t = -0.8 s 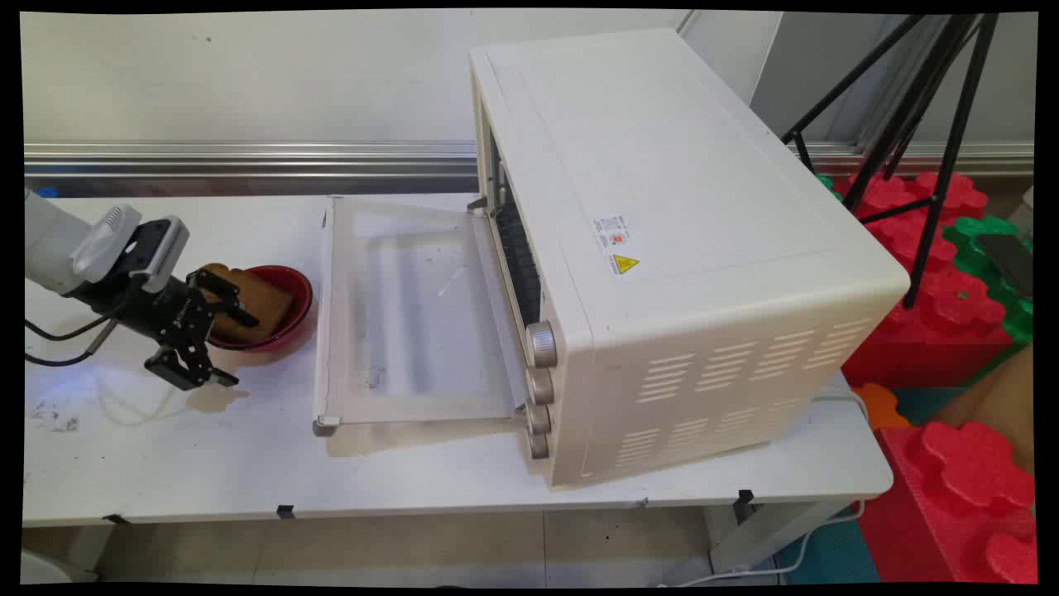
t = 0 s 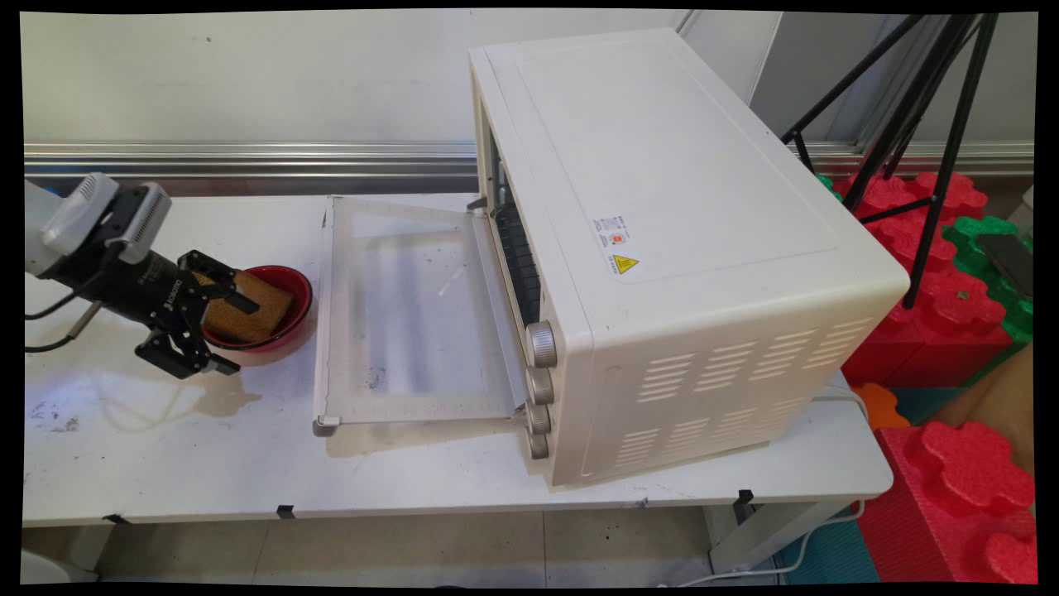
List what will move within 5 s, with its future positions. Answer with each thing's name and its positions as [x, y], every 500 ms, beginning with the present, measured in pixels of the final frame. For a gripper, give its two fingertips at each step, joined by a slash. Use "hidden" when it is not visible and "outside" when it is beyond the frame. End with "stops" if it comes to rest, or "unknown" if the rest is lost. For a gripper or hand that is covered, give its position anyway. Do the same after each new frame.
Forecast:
oven door with glass panel: [409, 310] [409, 310] [409, 310] [409, 310] [409, 310] [409, 310] [409, 310] [409, 307] [409, 295] [416, 282] [429, 267]
black robot gripper: [258, 308]/[238, 369] [262, 314]/[243, 376] [266, 320]/[248, 383] [274, 326]/[257, 390] [295, 334]/[283, 394] [315, 341]/[308, 396] [317, 348]/[312, 378] [321, 349]/[318, 361] [328, 329]/[326, 339] [341, 308]/[339, 318] [369, 280]/[367, 290]

